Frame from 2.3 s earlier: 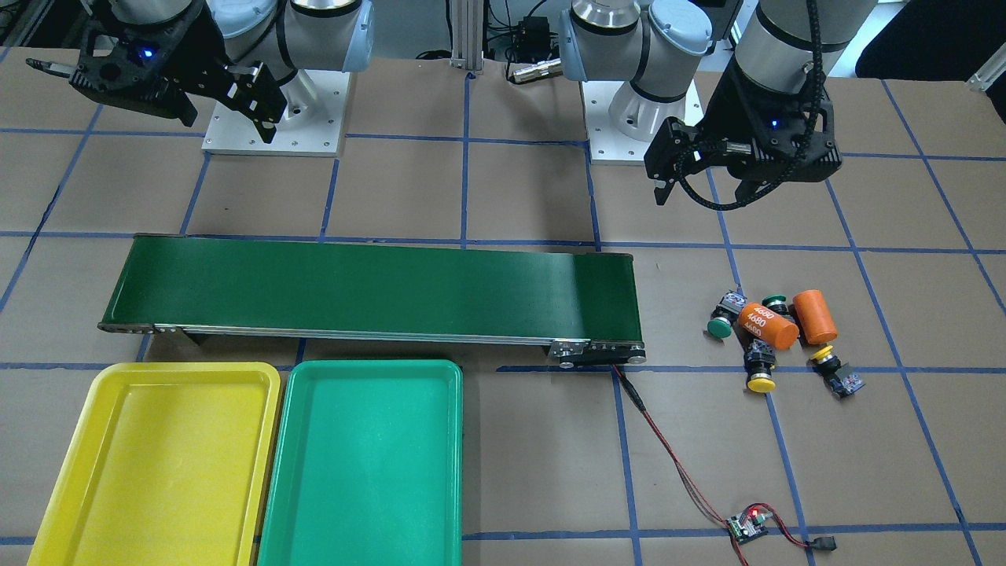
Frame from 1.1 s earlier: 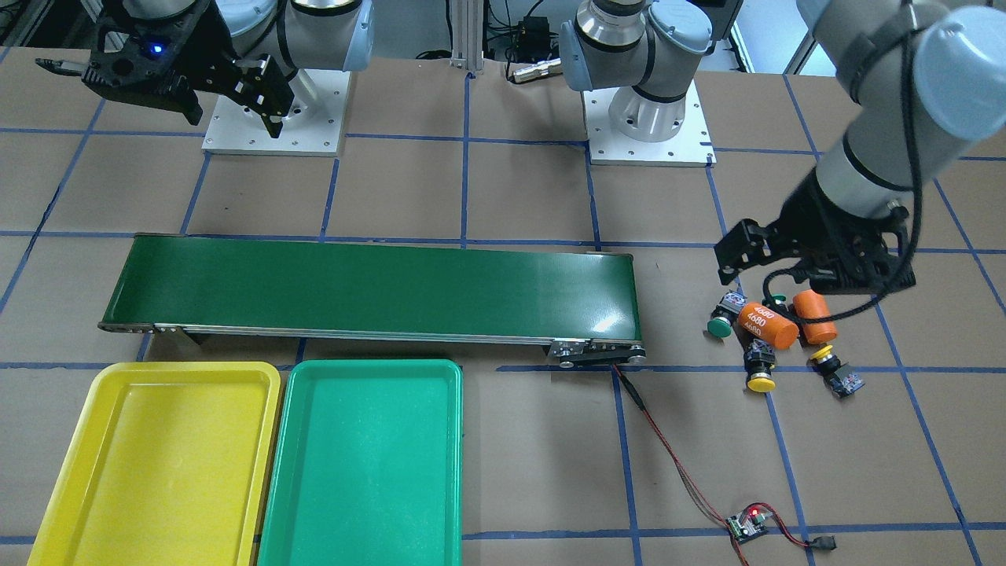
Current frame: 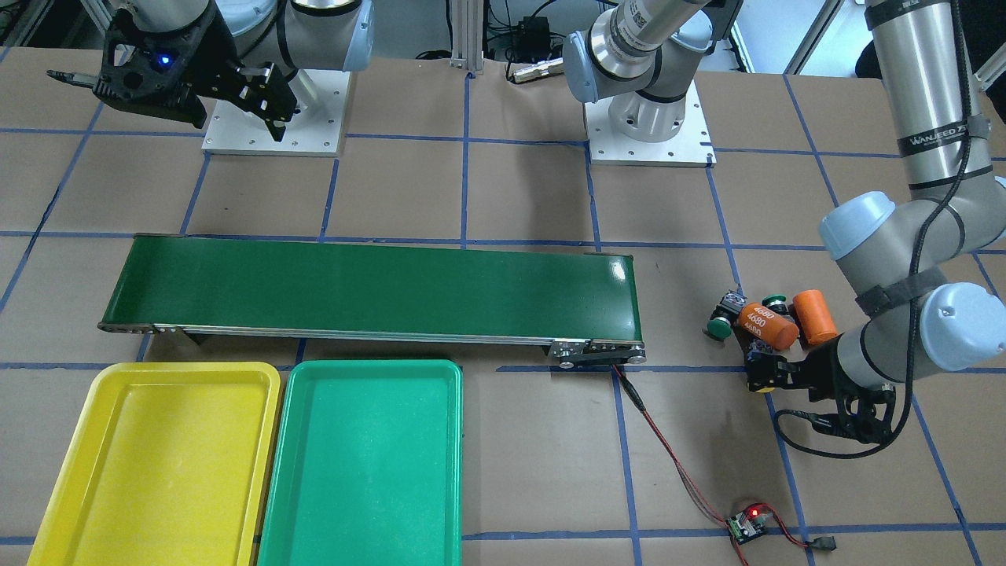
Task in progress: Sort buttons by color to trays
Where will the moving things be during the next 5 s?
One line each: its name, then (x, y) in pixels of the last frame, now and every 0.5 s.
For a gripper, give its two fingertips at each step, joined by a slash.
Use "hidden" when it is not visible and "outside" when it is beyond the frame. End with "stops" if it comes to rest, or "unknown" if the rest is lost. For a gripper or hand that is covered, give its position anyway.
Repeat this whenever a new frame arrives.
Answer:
yellow push button: (759, 366) (759, 366) (759, 366) (759, 366) (759, 366) (766, 372) (776, 380) (698, 358) (627, 320) (595, 300) (578, 295)
orange cylinder marked 4680: (769, 325) (769, 325) (768, 325) (768, 325) (767, 324) (767, 326) (767, 329) (760, 340) (754, 346) stops
robot's left gripper: (805, 395)/(751, 385) (788, 387)/(735, 375) (786, 390)/(733, 377) (781, 383)/(729, 370) (783, 377)/(738, 366) (774, 373)/(748, 367) (784, 384)/(760, 378) (719, 367)/(693, 363) (636, 320)/(611, 321) (602, 290)/(579, 293) (610, 286)/(563, 294)

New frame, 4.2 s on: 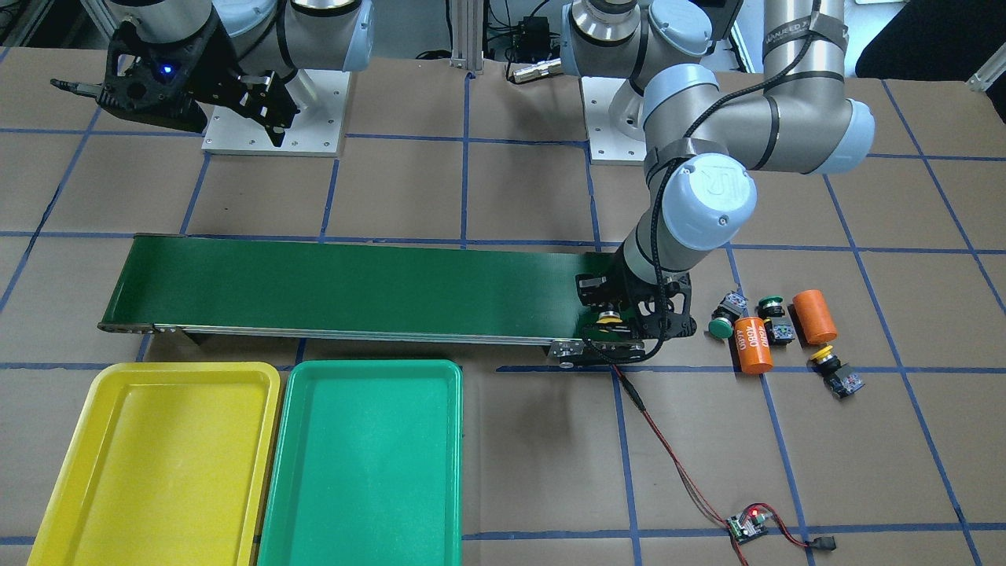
yellow push button: (607, 303) (590, 299) (573, 294) (558, 291) (546, 291) (533, 291) (520, 291) (506, 291) (494, 290) (481, 290) (468, 289)
orange cylinder marked 4680: (753, 346) (753, 346) (753, 346) (753, 346) (753, 346) (753, 346) (747, 343) (723, 330) (672, 312) (621, 294) (579, 282)
robot's left gripper: (619, 305)/(595, 306) (598, 289)/(573, 293) (625, 289)/(571, 295) (733, 318)/(677, 316) (780, 350)/(727, 341) (779, 365)/(729, 356) (760, 358)/(733, 354) (725, 338)/(696, 326) (620, 296)/(601, 271) (584, 300)/(576, 274) (572, 300)/(566, 269)
robot's right gripper: (278, 141)/(206, 128) (278, 143)/(206, 129) (278, 142)/(206, 128) (278, 141)/(206, 127) (278, 142)/(207, 128) (281, 144)/(212, 130) (280, 148)/(210, 133) (281, 155)/(210, 141) (282, 164)/(212, 151) (283, 189)/(215, 176) (287, 208)/(220, 194)

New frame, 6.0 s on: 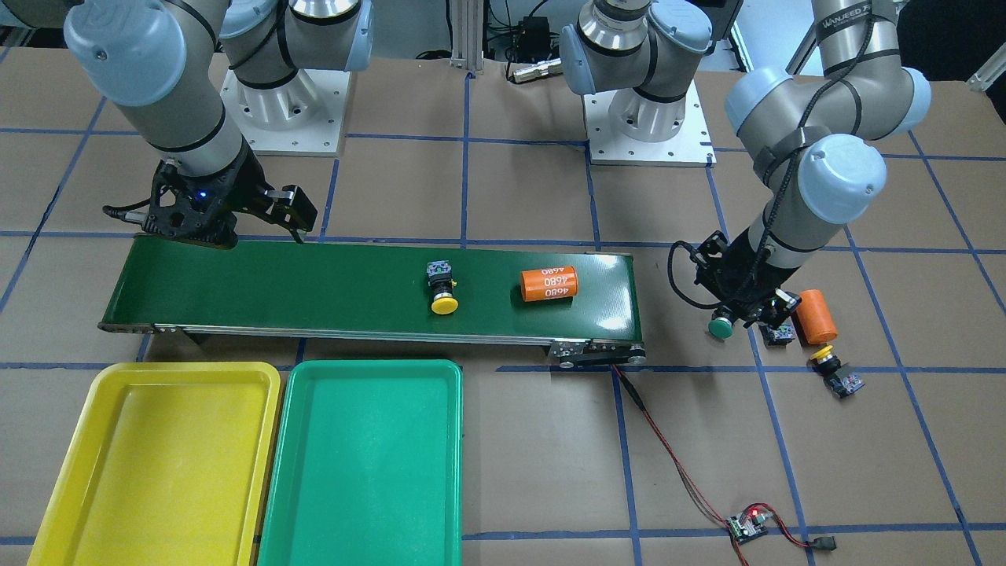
yellow push button: (442, 288) (428, 287) (415, 286) (403, 286) (392, 286) (336, 302) (280, 318) (227, 344) (180, 385) (139, 422) (141, 425)
orange cylinder marked 4680: (549, 283) (536, 283) (523, 283) (510, 283) (497, 283) (484, 282) (471, 282) (458, 281) (445, 280) (432, 280) (419, 279)
green push button: (726, 314) (726, 314) (723, 314) (712, 311) (701, 308) (652, 297) (602, 286) (567, 279) (554, 278) (541, 277) (528, 276)
robot's left gripper: (741, 322)/(697, 282) (753, 306)/(710, 275) (752, 318)/(710, 290) (733, 320)/(713, 307) (706, 308)/(682, 300) (616, 285)/(592, 285) (588, 273)/(564, 273) (612, 284)/(559, 283) (716, 297)/(665, 301) (776, 308)/(729, 314) (791, 318)/(744, 322)
robot's right gripper: (299, 238)/(235, 227) (328, 255)/(264, 244) (380, 280)/(319, 274) (407, 282)/(348, 279) (412, 285)/(355, 284) (391, 291)/(367, 290) (341, 309)/(319, 306) (234, 348)/(210, 345) (169, 402)/(144, 400) (150, 425)/(124, 423) (166, 426)/(106, 421)

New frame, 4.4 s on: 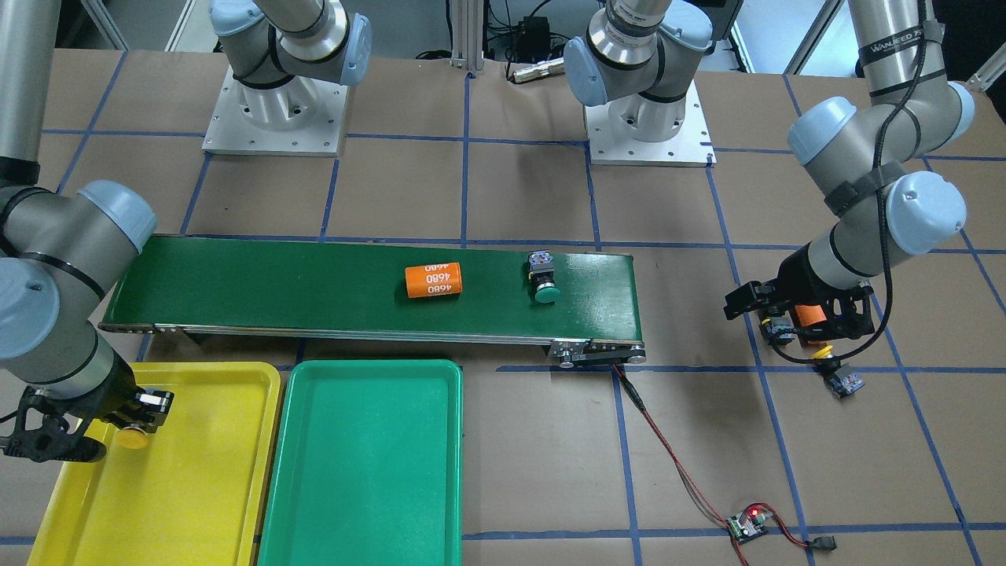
orange cylinder marked 4680: (434, 280) (420, 279) (406, 279) (393, 278) (379, 278) (365, 277) (351, 277) (337, 277) (323, 277) (309, 276) (294, 275)
green push button: (542, 277) (529, 276) (516, 276) (503, 275) (490, 275) (477, 274) (463, 274) (450, 274) (437, 274) (423, 274) (409, 274)
green push button: (775, 321) (775, 321) (775, 321) (768, 319) (713, 309) (659, 299) (612, 292) (584, 296) (560, 298) (548, 297) (536, 296)
robot's left gripper: (773, 308)/(726, 314) (789, 317)/(741, 321) (799, 320)/(752, 324) (783, 322)/(749, 325) (770, 322)/(749, 323) (696, 304)/(673, 301) (615, 296)/(591, 292) (596, 299)/(556, 293) (648, 293)/(591, 290) (775, 300)/(726, 303) (831, 316)/(784, 315)
robot's right gripper: (150, 424)/(125, 422) (164, 427)/(108, 421) (171, 414)/(103, 409) (170, 337)/(95, 332) (198, 255)/(122, 253) (225, 247)/(153, 246) (271, 244)/(200, 242) (300, 241)/(230, 243) (325, 255)/(258, 253) (385, 286)/(323, 280) (414, 287)/(356, 280)

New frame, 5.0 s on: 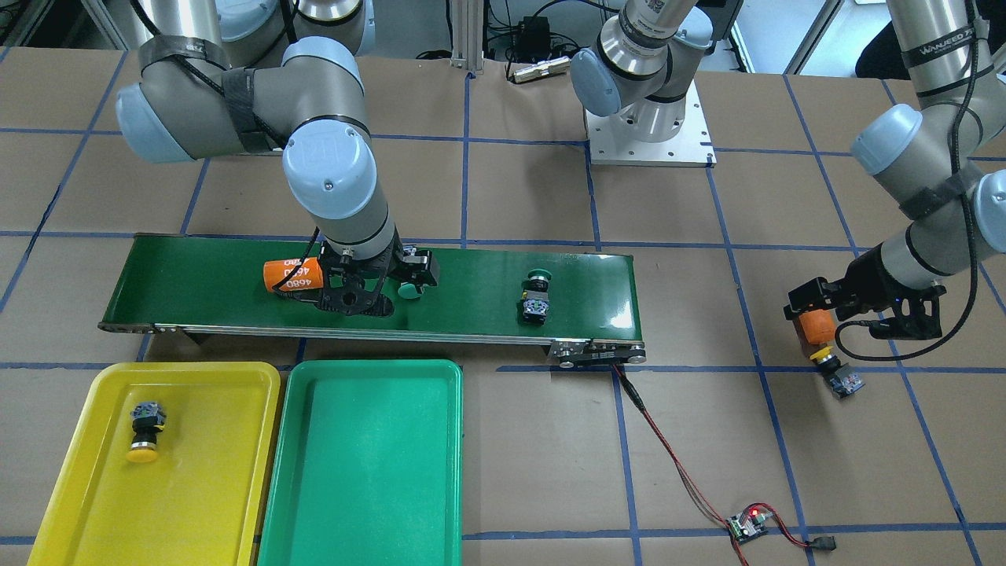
orange cylinder marked 4680: (294, 275) (281, 275) (266, 274) (252, 274) hidden hidden hidden hidden hidden (173, 269) (160, 268)
green push button: (409, 274) (398, 274) (386, 280) (363, 311) (344, 360) (339, 393) (333, 425) stops
green push button: (536, 296) (522, 296) (508, 296) (494, 295) (481, 294) (468, 293) (455, 292) (442, 292) (430, 291) (418, 291) (405, 291)
plain orange cylinder: (814, 316) (813, 317) (797, 311) (736, 304) (661, 297) (622, 292) (584, 286) (571, 284) (559, 283) (547, 281) (534, 281)
robot's left gripper: (831, 316)/(784, 315) (840, 322)/(794, 320) (821, 324)/(796, 322) (755, 316)/(726, 311) (630, 297)/(606, 276) (598, 291)/(586, 266) (592, 293)/(579, 264) (611, 290)/(580, 246) (714, 307)/(664, 271) (814, 338)/(753, 325) (873, 359)/(820, 369)
robot's right gripper: (415, 287)/(356, 280) (418, 282)/(362, 275) (398, 280)/(371, 277) (379, 310)/(354, 306) (343, 392)/(316, 388) (340, 425)/(312, 421) (343, 426)/(281, 416) (337, 350)/(272, 339) (348, 295)/(286, 284) (375, 285)/(316, 275) (392, 296)/(336, 287)

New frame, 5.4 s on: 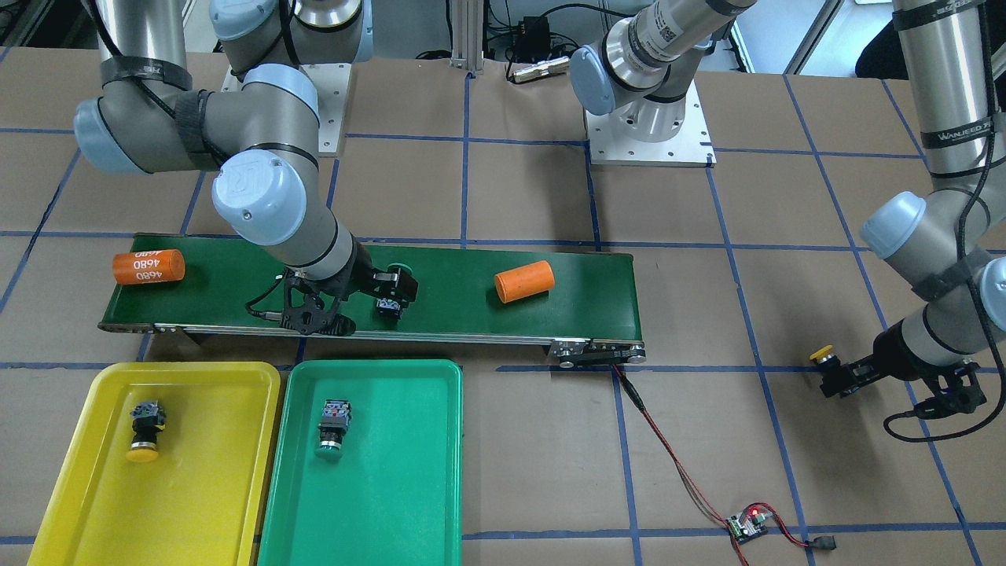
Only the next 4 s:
orange cylinder marked 4680: (149, 267) (133, 267) (117, 267) (100, 269) (76, 285) (52, 301) stops
green push button: (393, 291) (383, 302) (373, 313) (365, 329) (368, 380) (371, 431) stops
plain orange cylinder: (523, 281) (511, 281) (498, 280) (486, 280) (473, 280) (459, 280) (447, 280) (433, 280) (420, 280)
yellow push button: (836, 373) (789, 351) (742, 329) (693, 309) (634, 305) (575, 301) (555, 300) (542, 299) (529, 299)
robot's left gripper: (869, 376)/(825, 391) (845, 385)/(823, 392) (815, 362)/(794, 367) (691, 329)/(665, 325) (604, 315)/(578, 313) (607, 306)/(551, 304) (619, 253)/(553, 247) (636, 176)/(565, 164) (699, 201)/(629, 195)
robot's right gripper: (402, 301)/(347, 294) (400, 305)/(359, 299) (385, 308)/(361, 304) (372, 355)/(345, 351) (371, 425)/(344, 421) (375, 440)/(346, 436) (384, 437)/(323, 427) (343, 398)/(281, 388) (301, 307)/(234, 293)

